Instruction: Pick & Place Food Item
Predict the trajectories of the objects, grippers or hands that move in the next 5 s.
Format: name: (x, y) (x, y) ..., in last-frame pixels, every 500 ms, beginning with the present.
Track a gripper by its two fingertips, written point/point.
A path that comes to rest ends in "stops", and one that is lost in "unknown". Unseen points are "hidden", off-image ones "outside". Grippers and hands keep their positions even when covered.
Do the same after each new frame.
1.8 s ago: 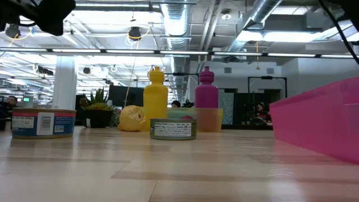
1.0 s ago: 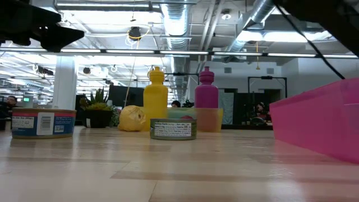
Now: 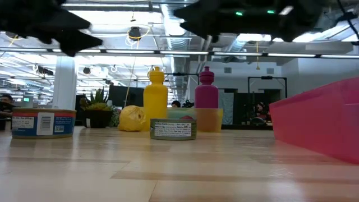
yellow lemon: (132, 118) (132, 118) (132, 118) (132, 118) (132, 118) (131, 93) (129, 63) (127, 45) hidden hidden hidden
robot's left gripper: (103, 42)/(93, 27) (142, 74)/(147, 66) (138, 89)/(147, 86) (132, 102)/(143, 100) (128, 114)/(139, 114) (129, 114)/(133, 114) (126, 89)/(130, 88) (102, 15)/(93, 4) outside outside outside
robot's right gripper: (172, 12)/(178, 23) (196, 27)/(198, 38) (199, 41)/(200, 51) (200, 43)/(200, 52) (200, 42)/(200, 52) (200, 42)/(200, 52) (200, 42)/(200, 52) (200, 43)/(200, 52) (198, 45)/(200, 56) stops

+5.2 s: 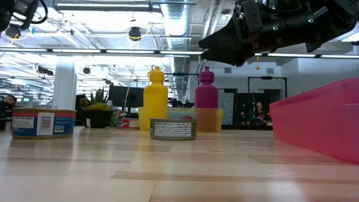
round red fruit: (187, 125) (187, 125) (187, 125) (187, 125) (187, 125) (187, 125) (188, 124) (190, 124) (192, 120) (192, 100) (191, 81)
robot's left gripper: outside (108, 19)/outside (152, 55)/(147, 35) (167, 68)/(175, 50) (175, 95)/(193, 81) (180, 108)/(203, 96) (174, 113)/(197, 105) (181, 122)/(206, 115) (185, 123)/(204, 119) (188, 122)/(196, 121) (188, 90)/(195, 89)
robot's right gripper: (198, 45)/(201, 56) (196, 44)/(201, 56) (196, 58)/(203, 69) (209, 67)/(213, 78) (223, 47)/(225, 58) (225, 44)/(227, 54) (224, 42)/(227, 52) (224, 42)/(227, 52) (227, 42)/(228, 52) stops

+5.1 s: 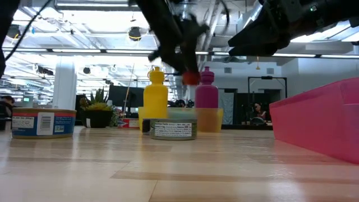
yellow lemon: hidden hidden hidden hidden hidden hidden (1, 61) (2, 62) (4, 60) (6, 54) (8, 48)
round red fruit: (191, 77) hidden hidden hidden hidden hidden (17, 35) (22, 42) (22, 41) (18, 25) (14, 8)
clear plastic container: hidden hidden hidden hidden hidden hidden (20, 38) (22, 42) (21, 49) (18, 60) (14, 70)
robot's left gripper: (188, 76)/(195, 74) (169, 6)/outside outside outside outside outside outside outside outside outside outside
robot's right gripper: (228, 44)/(229, 53) (228, 46)/(229, 54) (226, 49)/(228, 56) (224, 46)/(227, 56) (221, 36)/(224, 48) (221, 37)/(225, 49) (221, 36)/(224, 48) (210, 14)/(213, 27) (179, 30)/(187, 38) (178, 8)/(184, 20) outside/(182, 14)

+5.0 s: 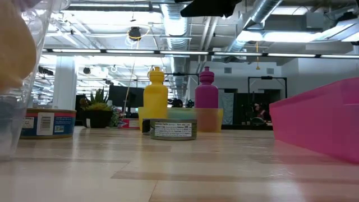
green-labelled can: (173, 129) (173, 129) (173, 129) (173, 129) (173, 129) (171, 129) (165, 128) (179, 125) (219, 109) (276, 84) (321, 64)
robot's left gripper: outside outside outside outside (109, 17)/(105, 11) (109, 24)/(107, 19) (109, 22)/(106, 16) (108, 21)/(105, 14) stops
robot's right gripper: outside/(182, 14) outside/(184, 5) outside/(181, 13) (174, 94)/(177, 95) (191, 111)/(183, 104) (186, 121)/(178, 111) (171, 138)/(167, 127) (181, 127)/(181, 127) (198, 88)/(198, 88) (255, 39)/(255, 39) (352, 32)/(352, 32)

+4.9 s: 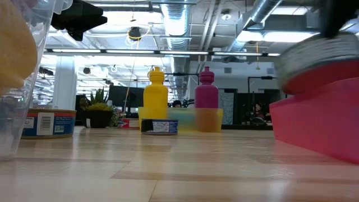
black and blue can: (160, 127) (160, 127) (160, 127) (160, 127) (160, 127) (160, 127) (160, 127) (159, 127) (164, 125) (173, 111) (189, 82)
robot's left gripper: (107, 19)/(104, 13) (107, 19)/(104, 13) (107, 19)/(104, 13) (107, 19)/(104, 13) (107, 22)/(103, 15) (107, 33)/(102, 24) (107, 34)/(102, 24) (108, 27)/(103, 17) stops
robot's right gripper: (326, 36)/(326, 36) outside (352, 78)/(352, 78) (357, 85)/(349, 85) (277, 61)/(267, 57) (175, 74)/(178, 65) (163, 124)/(163, 112) (170, 123)/(169, 119) (172, 126)/(172, 124) (174, 112)/(174, 112) (188, 76)/(188, 76)

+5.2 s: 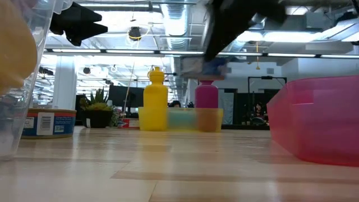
black and blue can: (200, 68) (299, 53) (342, 92) hidden hidden hidden hidden hidden hidden hidden hidden
robot's left gripper: (108, 29)/(103, 19) (108, 31)/(102, 22) (108, 31)/(102, 22) (108, 31)/(102, 22) (108, 31)/(102, 22) (107, 30)/(101, 21) (107, 29)/(100, 19) (106, 33)/(99, 23) (113, 53)/(110, 48) (128, 82)/(129, 88) (129, 98)/(133, 100)
robot's right gripper: (205, 57)/(205, 57) (301, 30)/(301, 30) outside (355, 85)/(355, 85) outside/(341, 76) outside outside outside outside (246, 12)/(238, 23) (250, 32)/(241, 38)

